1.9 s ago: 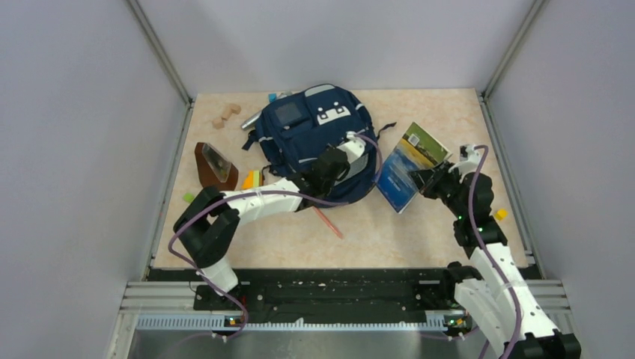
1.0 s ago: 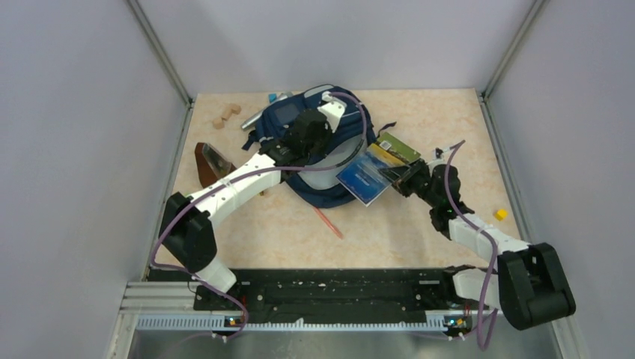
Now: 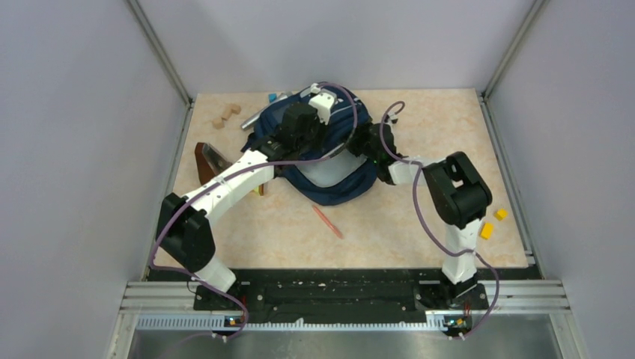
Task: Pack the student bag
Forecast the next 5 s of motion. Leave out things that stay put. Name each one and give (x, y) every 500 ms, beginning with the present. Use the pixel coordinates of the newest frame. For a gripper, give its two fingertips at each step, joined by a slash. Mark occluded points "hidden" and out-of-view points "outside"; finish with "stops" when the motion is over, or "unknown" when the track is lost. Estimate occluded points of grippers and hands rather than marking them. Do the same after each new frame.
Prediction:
navy blue backpack: (316, 144) (316, 144) (316, 144) (317, 143) (319, 143) (322, 142) (327, 141) (333, 140) stops
robot's left gripper: (324, 133)/(324, 133) (324, 132)/(324, 132) (323, 132)/(323, 132) (326, 140)/(326, 140) (294, 142)/(315, 151) (270, 158)/(291, 160) (267, 162)/(288, 162) (283, 163)/(297, 164) (292, 162)/(301, 163) (299, 160)/(304, 161) (303, 161)/(303, 161)
robot's right gripper: (336, 134)/(336, 134) (326, 125)/(326, 126) (332, 134)/(341, 143) (363, 156)/(375, 166) (376, 160)/(388, 170) (356, 180)/(369, 187) (355, 174)/(355, 174) (379, 163)/(379, 163) stops

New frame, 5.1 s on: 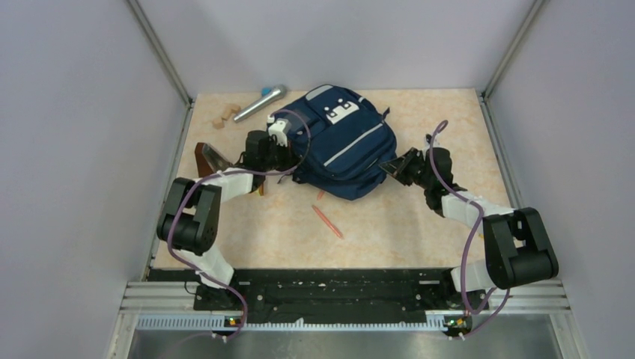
robot's left gripper: (302, 161)/(302, 161) (307, 168)/(307, 168) (319, 178)/(319, 178) (340, 194)/(340, 194) (340, 190)/(340, 190) (341, 188)/(341, 188) (340, 188)/(340, 188) (340, 188)/(340, 188) (338, 187)/(338, 187) (320, 179)/(333, 179) (308, 180)/(324, 178)
robot's right gripper: (381, 165)/(382, 166) (384, 167)/(384, 167) (386, 167)/(387, 167) (381, 170)/(382, 170) (379, 167)/(388, 172) (366, 169)/(383, 165) (341, 198)/(351, 189) (336, 192)/(344, 187) (337, 189)/(337, 188) (338, 193)/(339, 192) (336, 195)/(337, 195)

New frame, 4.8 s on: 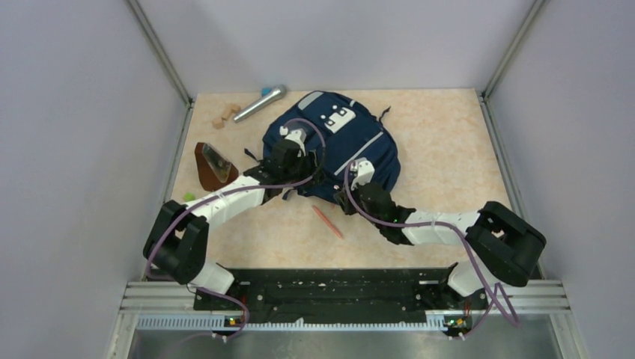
robot's left gripper: (309, 179)/(325, 177) (309, 182)/(325, 179) (308, 178)/(321, 174) (317, 173)/(317, 173) (314, 169)/(314, 169) (307, 166)/(307, 166) (296, 154)/(313, 158) (348, 164)/(358, 179) (361, 171)/(367, 183) (364, 175)/(364, 175) (354, 169)/(354, 169)
robot's right gripper: (336, 194)/(337, 194) (338, 198)/(338, 198) (338, 198)/(339, 198) (345, 197)/(345, 197) (354, 194)/(354, 194) (375, 181)/(376, 181) (377, 174)/(377, 174) (374, 177)/(374, 177) (375, 178)/(375, 178) (376, 178)/(376, 178) (381, 166)/(382, 166)

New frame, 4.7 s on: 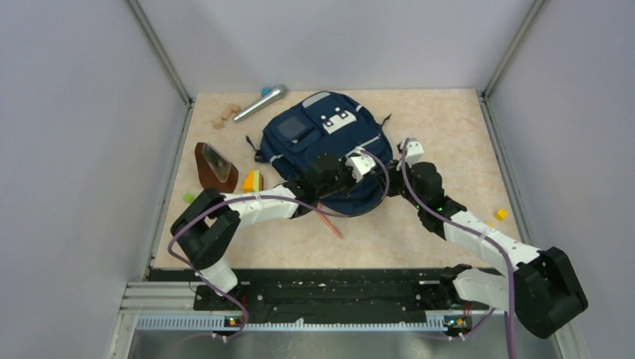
navy blue backpack: (325, 152) (322, 153) (319, 154) (315, 155) (311, 156) (308, 159) (305, 162) (302, 165) stops
robot's left gripper: (362, 175)/(362, 175) (349, 169)/(349, 169) (333, 166)/(333, 166) (316, 166)/(316, 166) (310, 166)/(310, 166) (304, 170)/(304, 170) (296, 176)/(296, 176) (292, 179)/(292, 179) (273, 176)/(295, 182) (290, 175)/(307, 187) (286, 179)/(303, 191)
robot's right gripper: (378, 175)/(378, 175) (384, 165)/(384, 165) (384, 160)/(384, 160) (375, 158)/(375, 158) (368, 152)/(368, 152) (365, 148)/(365, 148) (359, 148)/(359, 148) (357, 149)/(360, 148) (372, 154)/(382, 157) (354, 168)/(358, 173) (345, 169)/(347, 175)

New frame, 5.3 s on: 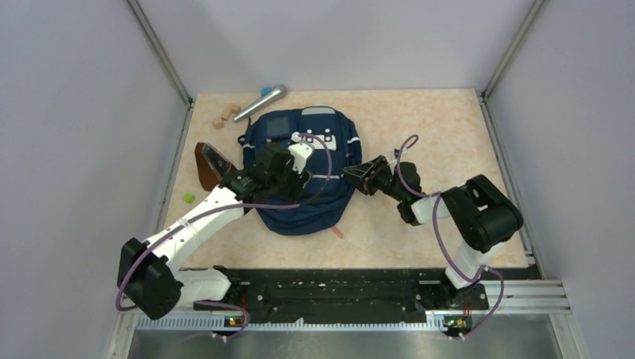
robot's right gripper: (343, 170)/(345, 176) (344, 168)/(345, 173) (344, 165)/(345, 170) (344, 168)/(345, 173) (345, 172)/(347, 177) (342, 174)/(344, 176) (348, 179)/(353, 182) (353, 175)/(362, 172) (347, 181)/(354, 172) (345, 182)/(345, 182) (343, 188)/(343, 188)

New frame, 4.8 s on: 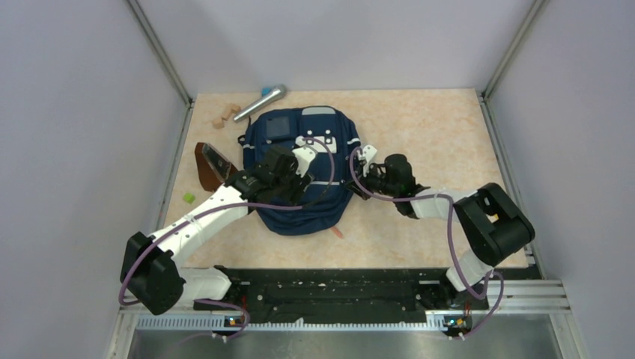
orange pen: (327, 221) (327, 221) (327, 221) (332, 219) (340, 215) (343, 214) (344, 213) (344, 213) (344, 213) hidden hidden
robot's left gripper: (285, 183)/(300, 195) (297, 190)/(311, 204) (299, 189)/(310, 201) (313, 193)/(313, 193) (329, 188)/(329, 188) (303, 186)/(317, 193) (269, 188)/(287, 185) (276, 187)/(286, 184) (283, 188)/(283, 188) stops
robot's right gripper: (344, 185)/(344, 185) (344, 191)/(344, 191) (342, 195)/(342, 195) (347, 192)/(347, 192) (346, 191)/(346, 191) (346, 190)/(346, 190) (347, 191)/(347, 191) (347, 192)/(347, 192) (345, 195)/(345, 195) (329, 201)/(329, 201) (307, 209)/(307, 209)

